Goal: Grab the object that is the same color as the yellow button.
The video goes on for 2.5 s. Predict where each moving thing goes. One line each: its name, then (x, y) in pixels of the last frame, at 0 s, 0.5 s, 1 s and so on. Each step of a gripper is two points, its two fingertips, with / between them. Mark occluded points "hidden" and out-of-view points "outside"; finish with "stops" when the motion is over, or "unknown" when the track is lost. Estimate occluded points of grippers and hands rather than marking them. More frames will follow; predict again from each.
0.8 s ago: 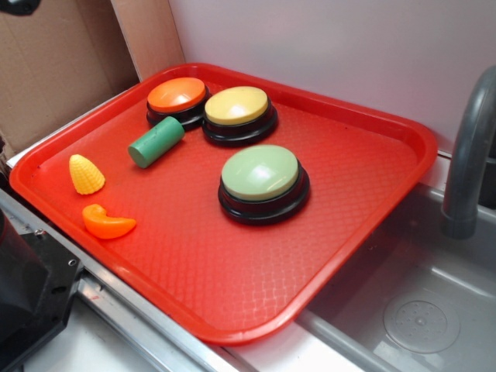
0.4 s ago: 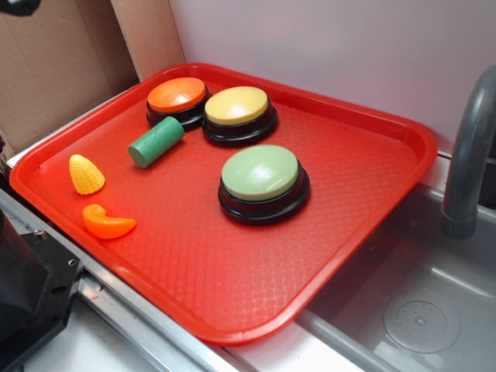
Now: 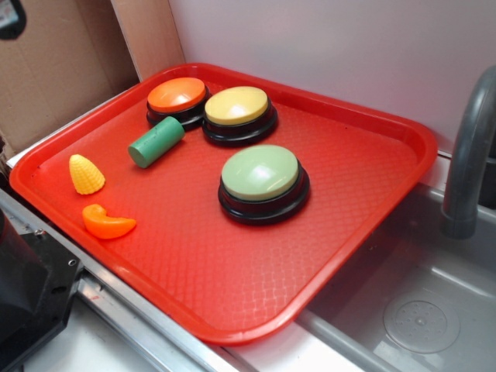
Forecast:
robot's right gripper: outside/(10, 36) outside/(8, 82) (23, 119)/(64, 137) (67, 159)/(104, 180) (72, 173)/(103, 190) (71, 168)/(96, 180)

